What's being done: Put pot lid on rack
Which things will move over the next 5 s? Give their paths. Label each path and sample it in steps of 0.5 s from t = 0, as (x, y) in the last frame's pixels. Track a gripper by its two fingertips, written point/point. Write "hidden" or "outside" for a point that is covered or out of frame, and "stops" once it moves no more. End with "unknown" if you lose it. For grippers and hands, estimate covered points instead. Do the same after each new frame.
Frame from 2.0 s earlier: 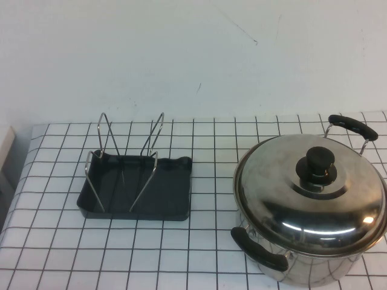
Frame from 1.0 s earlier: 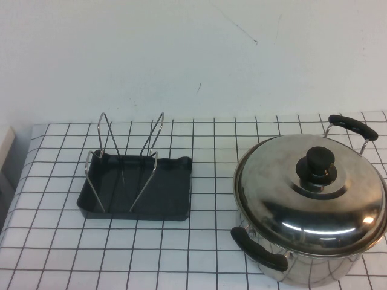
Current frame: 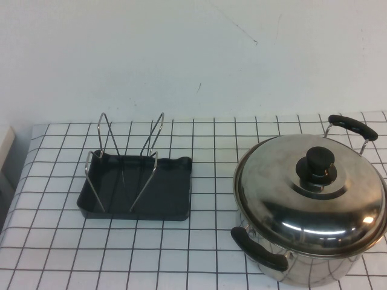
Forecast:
steel pot lid with black knob: (312, 192) (312, 192) (312, 192) (312, 192) (312, 192) (313, 189) (317, 183) (308, 158) (211, 172) (108, 210) (59, 217)
robot's left gripper: outside outside outside outside outside outside outside outside (35, 221)/outside (37, 227)/outside outside
robot's right gripper: outside outside outside outside (326, 146)/(350, 120) (292, 170)/(314, 141) (294, 161)/(305, 145) (313, 117)/(327, 103) (201, 128)/(210, 92) (69, 215)/(80, 169) (64, 181)/(84, 127)

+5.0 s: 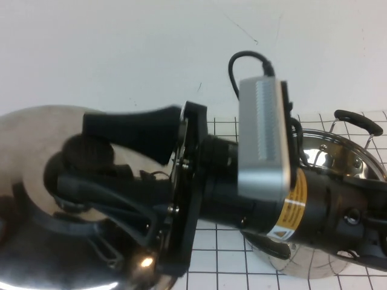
steel pot lid with black knob: (59, 217) (47, 149) (85, 77) (99, 87) (114, 96) (125, 106) (123, 121) (121, 137) (128, 132) (133, 129) (147, 133)
black rack with wire holders: (136, 182) (136, 182) (136, 182) (136, 182) (136, 182) (137, 182) (140, 182) (143, 181) (144, 181) (151, 182) (155, 182)
robot's left gripper: outside (12, 132)/(8, 128) (88, 59)/(93, 56) (132, 90)/(137, 88) (130, 88)/(134, 88) (137, 101)/(141, 101) (132, 131)/(136, 132) (132, 136)/(136, 137) (136, 130)/(140, 130) (146, 130)/(150, 130) (161, 137)/(165, 139)
robot's right gripper: (64, 181)/(84, 127) (105, 94)/(138, 24) (246, 57)/(247, 55) (282, 195)/(282, 194) (267, 255)/(267, 254) (270, 232)/(270, 231) (271, 227)/(271, 226) (271, 226)/(271, 225) (271, 224)/(271, 223) (260, 223)/(260, 222) (260, 222)/(260, 221)

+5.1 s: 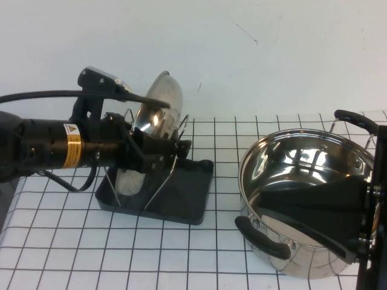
steel pot lid with black knob: (151, 134) (146, 143) stops
robot's left gripper: (163, 142)/(167, 144) (157, 147)/(167, 151) outside (72, 155)/(72, 155) (93, 248)/(93, 248) (94, 252)/(95, 252) (26, 274)/(26, 274) outside outside outside outside
robot's right gripper: (260, 222)/(260, 221) (260, 221)/(260, 220) outside outside outside stops

